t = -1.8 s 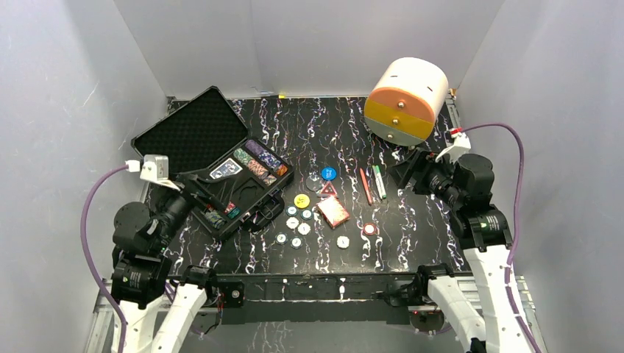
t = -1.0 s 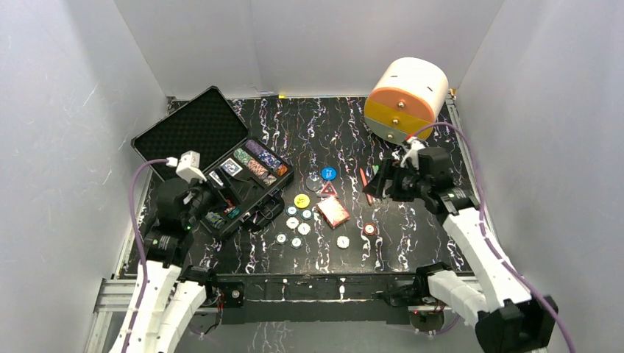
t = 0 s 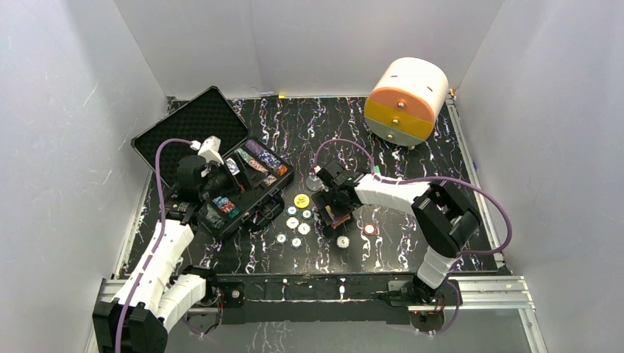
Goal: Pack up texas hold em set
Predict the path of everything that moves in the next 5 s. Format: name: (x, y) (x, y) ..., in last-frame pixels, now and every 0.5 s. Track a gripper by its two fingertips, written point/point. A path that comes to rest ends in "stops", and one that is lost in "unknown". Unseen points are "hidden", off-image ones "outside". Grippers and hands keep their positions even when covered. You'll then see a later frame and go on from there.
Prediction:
red playing card box: (333, 212) (333, 213) (311, 212) (288, 210) (288, 213) (275, 203) (257, 189) (248, 187) (248, 188) (244, 193) (245, 193)
robot's left gripper: (246, 181)/(265, 175) (250, 183)/(268, 175) (272, 198)/(282, 186) (284, 211)/(289, 199) (284, 214)/(286, 212) (278, 204)/(280, 202) (243, 187)/(245, 184) (240, 186)/(242, 183) (239, 196)/(247, 183) (223, 198)/(239, 181) (230, 199)/(238, 191)
robot's right gripper: (328, 222)/(350, 210) (326, 223)/(341, 211) (299, 217)/(307, 202) (290, 222)/(294, 205) (295, 228)/(298, 210) (292, 218)/(301, 195) (296, 201)/(313, 189) stops

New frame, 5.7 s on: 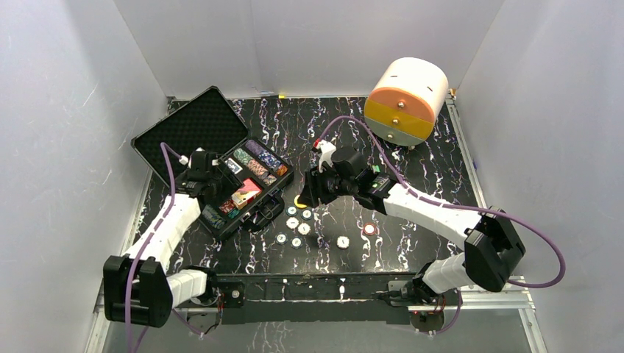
red and black triangular marker: hidden hidden hidden hidden (328, 190) (328, 190) (328, 190) (327, 190) (324, 188) hidden (246, 188)
robot's left gripper: (232, 195)/(242, 186) (229, 201)/(237, 194) (236, 197)/(239, 195) (235, 199)/(240, 195) (225, 182)/(241, 173) (232, 178)/(254, 171) (233, 179)/(255, 173) (230, 179)/(253, 172) (211, 160)/(236, 150) (168, 144)/(197, 129) (165, 146)/(195, 130)
robot's right gripper: (298, 200)/(309, 194) (297, 203)/(306, 198) (298, 203)/(305, 199) (299, 202)/(308, 197) (307, 187)/(330, 183) (322, 188)/(346, 183) (318, 196)/(339, 188) (317, 192)/(334, 186) (300, 188)/(318, 181) (239, 192)/(255, 181) (240, 195)/(254, 183)

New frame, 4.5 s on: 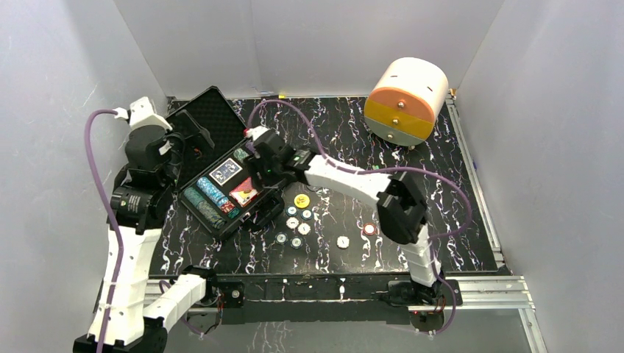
robot's left gripper: (177, 145)/(206, 131) (164, 146)/(194, 130) (167, 146)/(197, 131) (175, 144)/(206, 130) (193, 149)/(222, 137) (201, 154)/(229, 142) (203, 156)/(231, 144) (215, 166)/(240, 154) (221, 167)/(245, 155) (243, 172)/(263, 160) (236, 177)/(254, 162)
robot's right gripper: (253, 185)/(270, 175) (239, 197)/(254, 185) (235, 194)/(253, 179) (255, 168)/(278, 159) (320, 165)/(337, 165) (319, 167)/(336, 167) (321, 170)/(336, 170) (322, 172)/(339, 171) (324, 173)/(338, 172) (320, 168)/(334, 167) (279, 175)/(292, 169)

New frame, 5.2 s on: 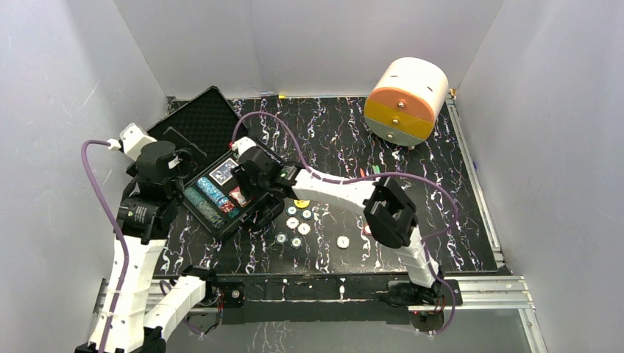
clear round dealer button: hidden hidden hidden hidden (314, 181) (314, 182) (313, 183) (309, 184) (294, 185) (280, 185) (265, 182)
robot's left gripper: (172, 167)/(194, 146) (171, 168)/(194, 147) (173, 168)/(196, 148) (176, 167)/(199, 147) (183, 162)/(207, 144) (202, 170)/(225, 153) (212, 175)/(234, 158) (248, 187)/(265, 171) (270, 186)/(280, 175) (278, 186)/(280, 184) (260, 180)/(261, 179)
robot's right gripper: (243, 190)/(256, 182) (238, 188)/(251, 179) (240, 189)/(253, 180) (239, 190)/(258, 177) (295, 165)/(319, 160) (306, 189)/(329, 184) (306, 182)/(322, 178) (297, 174)/(311, 167) (282, 186)/(291, 175) (275, 190)/(283, 179) (280, 178)/(298, 164)

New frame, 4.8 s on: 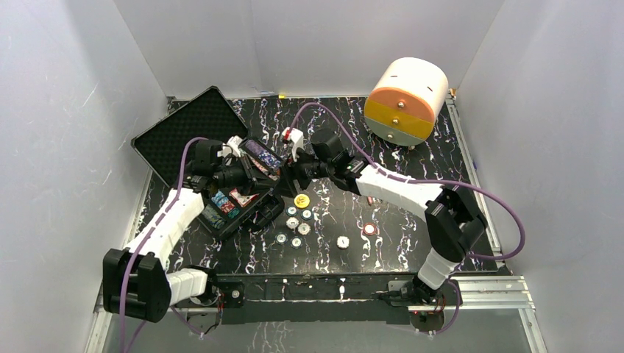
clear round dealer button: (277, 185) (240, 175) (224, 170) stops
robot's left gripper: (276, 185)/(277, 184) (239, 176)/(240, 175) (223, 169)/(224, 168) (223, 169)/(225, 166) (215, 182)/(226, 168) (221, 160)/(238, 149) (279, 180)/(305, 181) (294, 197)/(315, 200) (293, 203)/(312, 206) (295, 204)/(310, 208) (300, 202)/(311, 205)
robot's right gripper: (273, 191)/(283, 177) (289, 172)/(309, 161) (298, 189)/(317, 182) (298, 190)/(316, 183) (299, 190)/(318, 184) (308, 192)/(328, 190) (345, 186)/(363, 194) (358, 191)/(375, 200) stops

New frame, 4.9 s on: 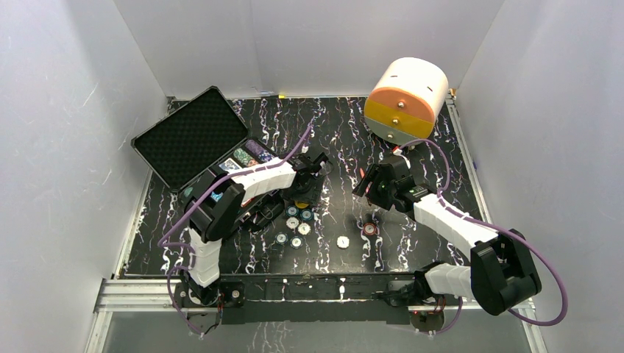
yellow round blind button: (301, 201) (304, 200) (339, 147) (341, 146) (337, 153) (331, 168) (326, 194) stops
robot's left gripper: (297, 203)/(312, 207) (299, 201)/(310, 204) (294, 193)/(310, 198) (294, 172)/(313, 174) (284, 167)/(305, 166) (279, 171)/(299, 169) (278, 173)/(298, 171) (280, 180)/(303, 178) (308, 189)/(330, 191) (313, 196)/(335, 199) (315, 196)/(333, 200)
robot's right gripper: (354, 190)/(371, 199) (354, 190)/(371, 199) (354, 187)/(371, 196) (342, 152)/(361, 158) (336, 141)/(357, 144) (337, 140)/(350, 140) (322, 176)/(336, 174) (320, 181)/(341, 182) (364, 180)/(382, 188) (371, 187)/(389, 196) (370, 188)/(388, 196)

